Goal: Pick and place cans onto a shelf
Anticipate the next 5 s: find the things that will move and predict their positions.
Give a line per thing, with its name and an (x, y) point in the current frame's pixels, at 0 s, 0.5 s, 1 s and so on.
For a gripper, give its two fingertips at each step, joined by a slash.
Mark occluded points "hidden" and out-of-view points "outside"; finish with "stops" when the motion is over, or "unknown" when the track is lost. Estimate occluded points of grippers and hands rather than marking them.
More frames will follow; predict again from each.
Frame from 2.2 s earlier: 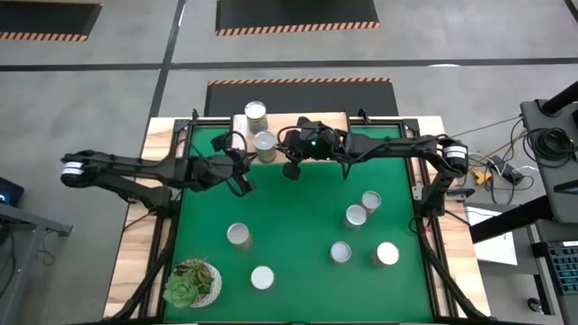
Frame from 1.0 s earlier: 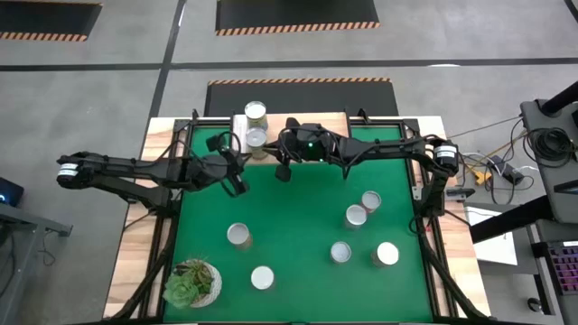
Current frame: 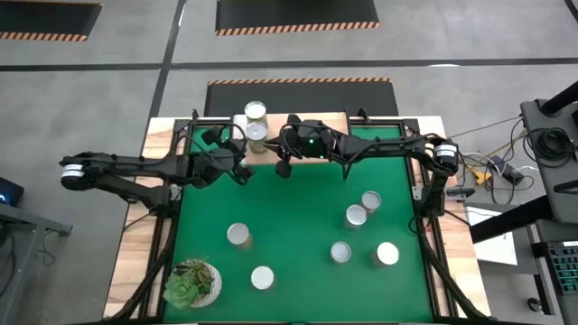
robot's left gripper: (246, 139)/(246, 139) (243, 139)/(243, 139) (238, 146)/(238, 146) (239, 146)/(239, 146) (244, 150)/(244, 150) (247, 145)/(247, 145) (249, 144)/(249, 144) (253, 154)/(253, 154) (255, 174)/(255, 174) stops
robot's right gripper: (264, 143)/(265, 141) (265, 143)/(266, 141) (272, 140)/(272, 138) (267, 143)/(268, 142) (275, 146)/(275, 144) (278, 162)/(278, 160) (279, 169)/(279, 167) (292, 192)/(293, 190) (335, 208)/(336, 206) (350, 228)/(353, 212) (358, 230)/(363, 209)

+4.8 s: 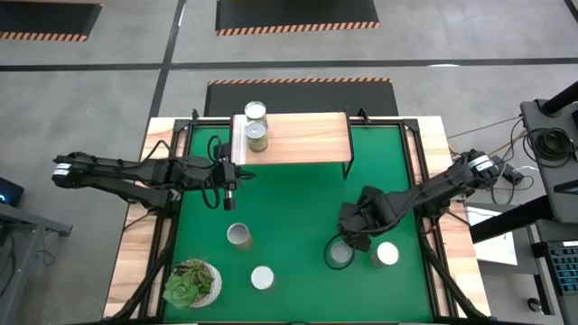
can with blue-grey label: hidden hidden hidden (323, 184) (312, 163) (297, 136) (303, 136) (309, 135) (310, 134) (305, 132) (302, 130)
robot's right gripper: (355, 230)/(360, 209) (354, 229)/(360, 209) (349, 224)/(354, 207) (327, 202)/(332, 181) (302, 152)/(308, 132) (296, 144)/(301, 124) (297, 138)/(302, 117) (299, 139)/(304, 118) (318, 154)/(323, 134) (313, 142)/(318, 128) (309, 137)/(310, 135)

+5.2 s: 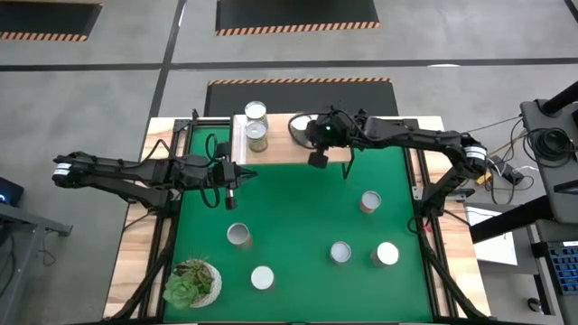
can with blue-grey label: (302, 130) (300, 124) (299, 121) (299, 121) (299, 121) (299, 121) (299, 121) (297, 121) (295, 122) (294, 123) (290, 123)
robot's left gripper: (257, 173)/(257, 173) (257, 173)/(257, 173) (260, 171)/(260, 171) (270, 151)/(270, 151) (289, 130)/(289, 130) (295, 110)/(295, 110) (299, 107)/(299, 107) (296, 111)/(296, 111) (292, 113)/(292, 113) stops
robot's right gripper: (307, 134)/(307, 134) (301, 144)/(301, 144) (296, 149)/(296, 149) (308, 147)/(308, 146) (317, 146)/(318, 146) (327, 142)/(327, 142) (334, 142)/(334, 142) stops

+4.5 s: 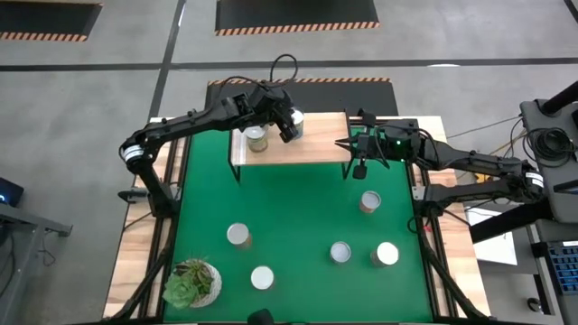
robot's left gripper: (292, 112)/(292, 112) (289, 113)/(289, 113) (276, 108)/(276, 108) (256, 108)/(256, 108) (255, 112)/(255, 112) (256, 118)/(256, 118) (255, 122)/(255, 122) (254, 123)/(254, 123) (261, 118)/(261, 118) (272, 156)/(272, 156) (250, 160)/(250, 160)
robot's right gripper: (335, 141)/(335, 141) (335, 141)/(335, 141) (335, 142)/(335, 141) (335, 142)/(336, 141) (335, 142)/(336, 141) (335, 142)/(336, 141) (336, 142)/(336, 142) (336, 142)/(336, 142) (336, 142)/(336, 141) (335, 141)/(335, 140) (321, 142)/(321, 141)

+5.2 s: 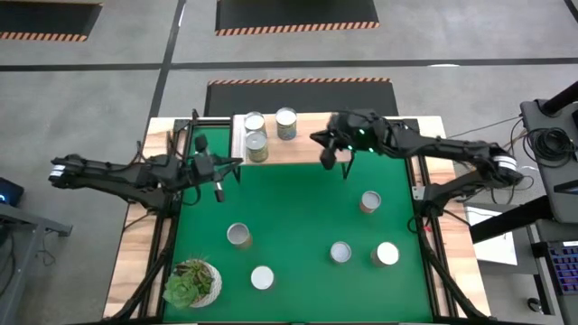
can with blue-grey label: (286, 124) (286, 124) (287, 125) (283, 137) (280, 146) stops
robot's right gripper: (310, 134)/(310, 133) (290, 106)/(291, 105) (283, 112)/(283, 111) (279, 130)/(279, 130) (276, 138)/(276, 138) (277, 136)/(277, 136) (270, 157)/(270, 157) (266, 214)/(266, 213) (251, 226)/(251, 225) (244, 227)/(243, 227) (243, 231)/(243, 230)

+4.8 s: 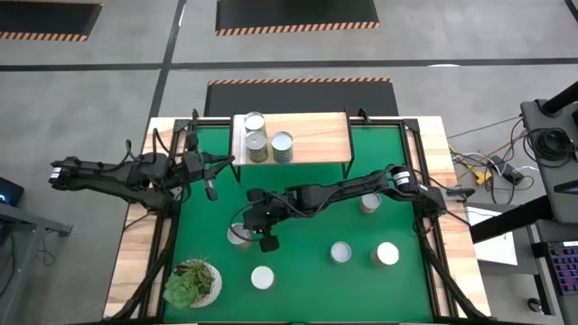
can with orange-brown label: (239, 237) (239, 237) (239, 237) (243, 232) (250, 227) (271, 205) (302, 170) (313, 129) (304, 121) stops
robot's right gripper: (244, 227)/(244, 227) (242, 238)/(241, 235) (246, 243)/(242, 235) (243, 238)/(243, 238) (251, 233)/(251, 233) (270, 213)/(270, 213) (304, 175)/(304, 175) (314, 128)/(314, 128) (302, 118)/(302, 118) (298, 124)/(298, 124) (298, 125)/(299, 119)

